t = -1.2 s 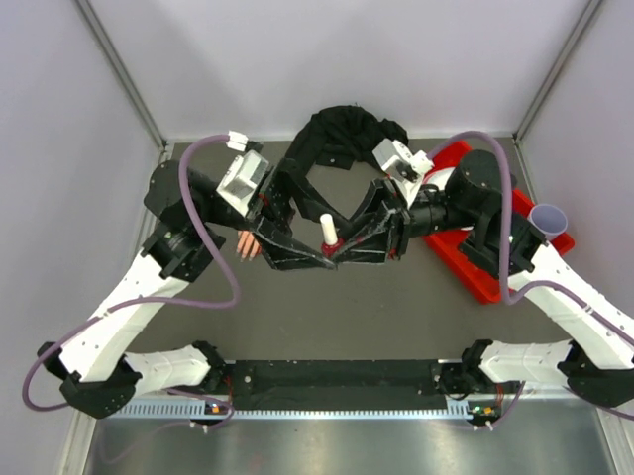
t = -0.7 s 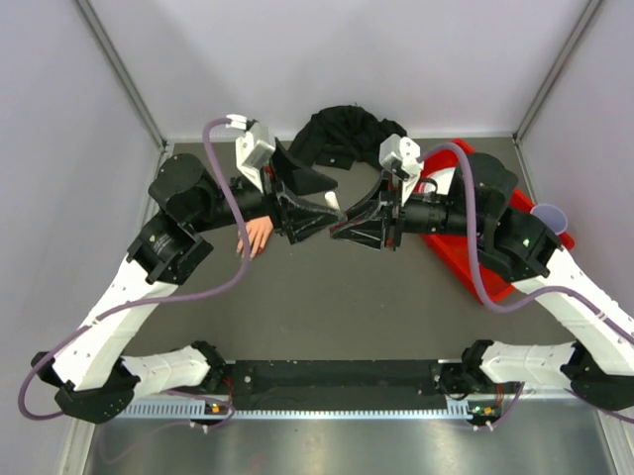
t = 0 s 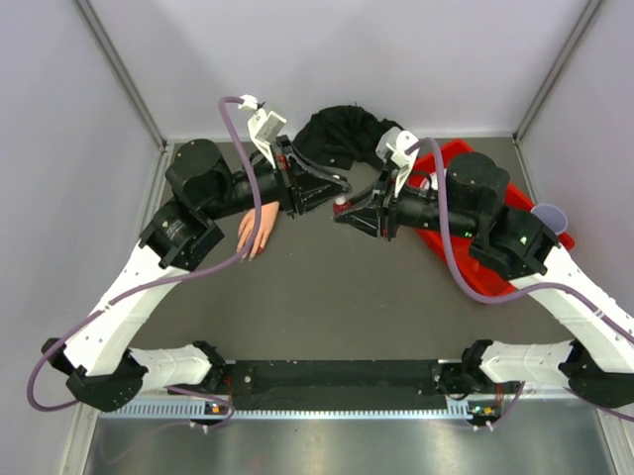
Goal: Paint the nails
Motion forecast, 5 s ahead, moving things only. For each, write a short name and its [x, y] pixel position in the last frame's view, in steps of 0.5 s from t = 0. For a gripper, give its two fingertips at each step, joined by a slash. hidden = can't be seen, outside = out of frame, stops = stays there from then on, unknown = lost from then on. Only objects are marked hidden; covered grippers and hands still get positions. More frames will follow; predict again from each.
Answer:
red nail polish bottle with white cap: [341, 201] [339, 246] [324, 247] [325, 215] [330, 200] [334, 197] [327, 216] [318, 230] [320, 220] [348, 232] [369, 249]
robot's left gripper: [349, 182]/[350, 185] [354, 234]/[352, 239] [350, 243]/[334, 273] [328, 182]/[340, 218] [328, 165]/[344, 177] [339, 169]/[341, 171] [357, 204]/[355, 209] [348, 215]/[345, 221] [337, 178]/[341, 223] [249, 155]/[284, 180] [248, 170]/[282, 189]
robot's right gripper: [336, 213]/[338, 207] [331, 255]/[330, 249] [321, 262]/[318, 255] [322, 224]/[323, 219] [328, 209]/[331, 203] [330, 201]/[333, 196] [318, 231]/[319, 225] [311, 243]/[310, 236] [314, 235]/[314, 229] [337, 229]/[341, 226] [370, 263]/[375, 261]

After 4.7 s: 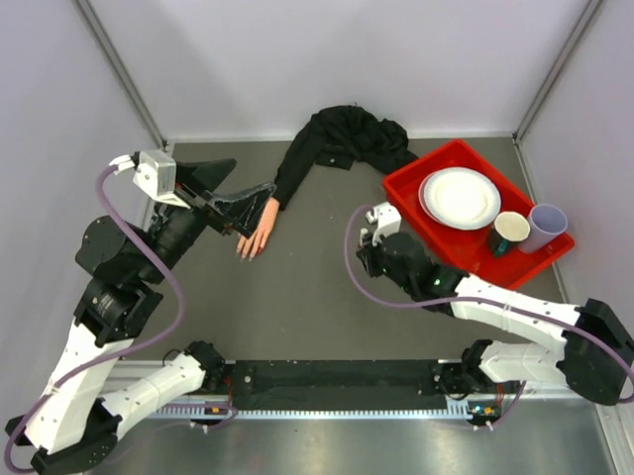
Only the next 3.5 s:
red nail polish bottle with white cap: [364, 241] [371, 254] [365, 259] [364, 258] [364, 258] hidden hidden [365, 264]
robot's left gripper: [239, 159]/[274, 181] [252, 174]/[285, 192] [249, 180]/[282, 198] [248, 180]/[281, 198] [244, 183]/[278, 201] [244, 184]/[278, 202] [244, 185]/[278, 203] [243, 177]/[279, 193]
robot's right gripper: [360, 250]/[364, 248] [365, 258]/[370, 257] [362, 263]/[367, 262] [361, 263]/[365, 261] [360, 263]/[365, 261] [355, 265]/[367, 261] [351, 262]/[378, 254] [386, 211]/[427, 207]

